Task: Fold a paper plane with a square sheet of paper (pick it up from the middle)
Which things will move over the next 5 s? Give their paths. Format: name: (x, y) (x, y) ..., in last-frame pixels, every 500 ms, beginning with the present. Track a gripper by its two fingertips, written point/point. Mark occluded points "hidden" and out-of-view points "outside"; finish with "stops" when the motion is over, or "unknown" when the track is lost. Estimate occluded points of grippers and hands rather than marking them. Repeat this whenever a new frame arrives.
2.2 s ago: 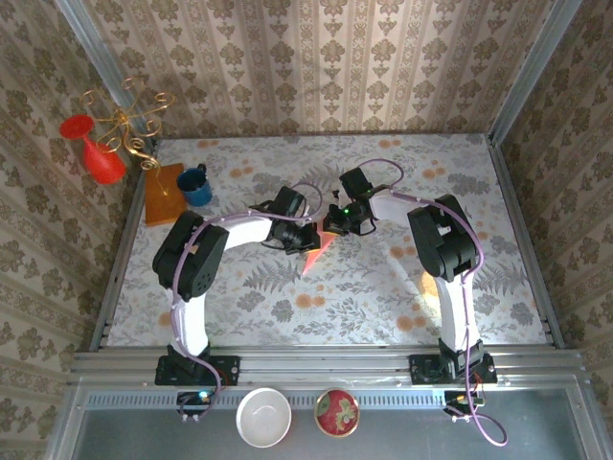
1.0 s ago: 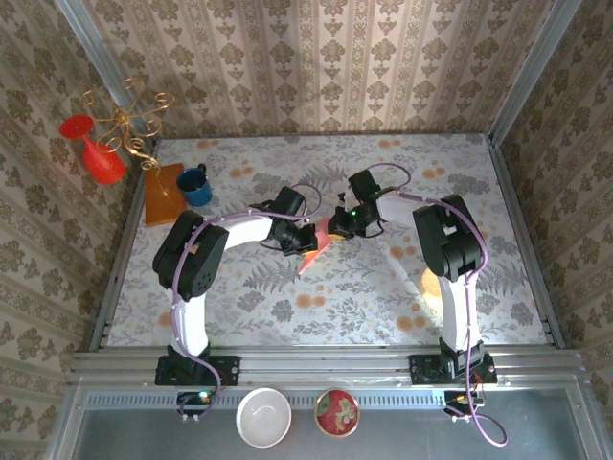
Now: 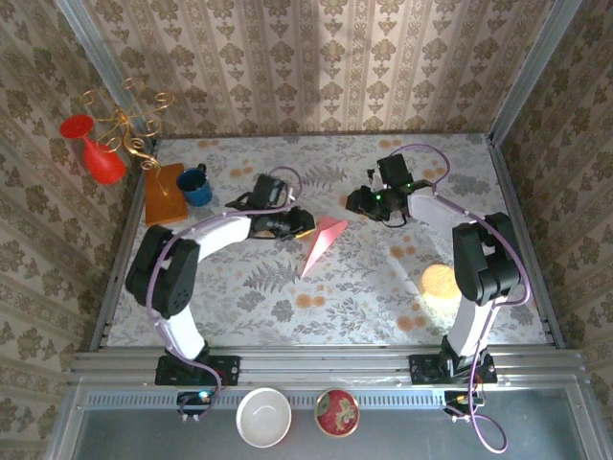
pink paper plane: (324, 239) (324, 239) (323, 239) (322, 239) (315, 237) (292, 229) (300, 235) (309, 240) (314, 243) stops
robot's left gripper: (310, 230)/(315, 228) (250, 244)/(269, 232) (233, 243)/(257, 230) (233, 244)/(258, 231) (232, 245)/(256, 232) (228, 236)/(252, 221) (259, 247)/(277, 235) (285, 244)/(294, 238) (293, 243)/(302, 238) (287, 238)/(298, 231) (298, 236)/(303, 233)
robot's right gripper: (348, 207)/(358, 211) (320, 235)/(339, 240) (323, 238)/(341, 244) (332, 240)/(342, 244) (331, 235)/(332, 235) (307, 228)/(307, 228) (320, 239)/(320, 239) (326, 241)/(326, 241) stops

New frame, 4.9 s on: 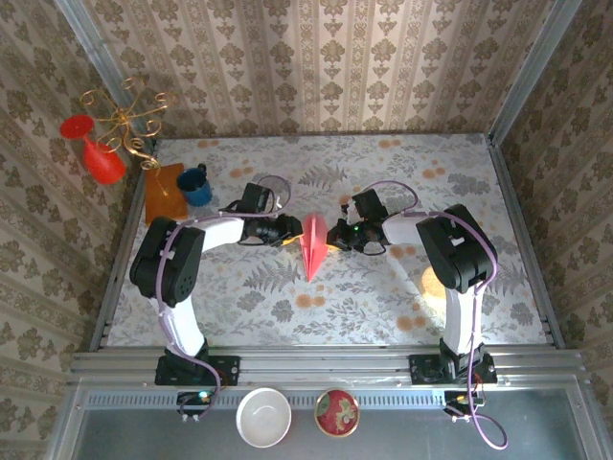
robot's right gripper: (327, 242)/(328, 242) (332, 238)/(332, 238) (336, 236)/(337, 236) (329, 237)/(340, 241) (306, 249)/(321, 250) (302, 251)/(317, 250) (305, 252)/(319, 251) (304, 252)/(319, 251) (304, 253)/(319, 252) (305, 252)/(321, 251) (310, 251)/(321, 250)

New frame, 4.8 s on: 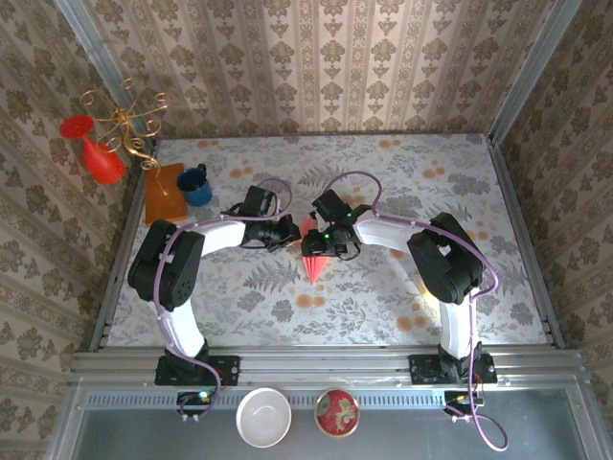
pink paper plane: (313, 247) (322, 237) (331, 227) (342, 216) (345, 227) (347, 228) (347, 227) (348, 220) (348, 199) stops
robot's left gripper: (301, 238)/(301, 238) (301, 238)/(301, 238) (277, 230)/(288, 222) (254, 237)/(273, 226) (248, 240)/(274, 226) stops
robot's right gripper: (307, 251)/(320, 251) (315, 251)/(323, 251) (323, 249)/(325, 249) (344, 219)/(347, 218) (345, 233)/(351, 232) (347, 235)/(354, 234) (347, 234)/(354, 233) (349, 223)/(351, 223) (349, 202)/(354, 202) (347, 204)/(358, 203) (346, 206)/(361, 204)

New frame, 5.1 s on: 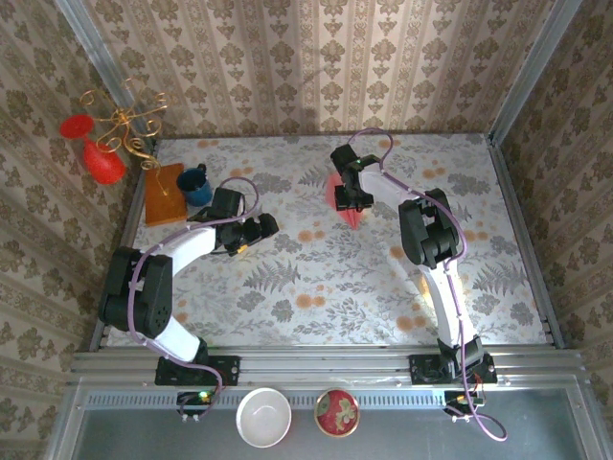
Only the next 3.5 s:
robot's left gripper: (247, 243)/(273, 230) (245, 243)/(272, 230) (229, 234)/(257, 220) (181, 221)/(213, 207) (154, 236)/(188, 223) (168, 228)/(200, 220) (189, 220)/(222, 220) (187, 219)/(220, 218)
robot's right gripper: (346, 206)/(361, 204) (345, 204)/(362, 202) (345, 199)/(363, 198) (375, 177)/(403, 177) (434, 209)/(469, 218) (425, 209)/(458, 215) (412, 212)/(445, 214) (413, 210)/(445, 211)

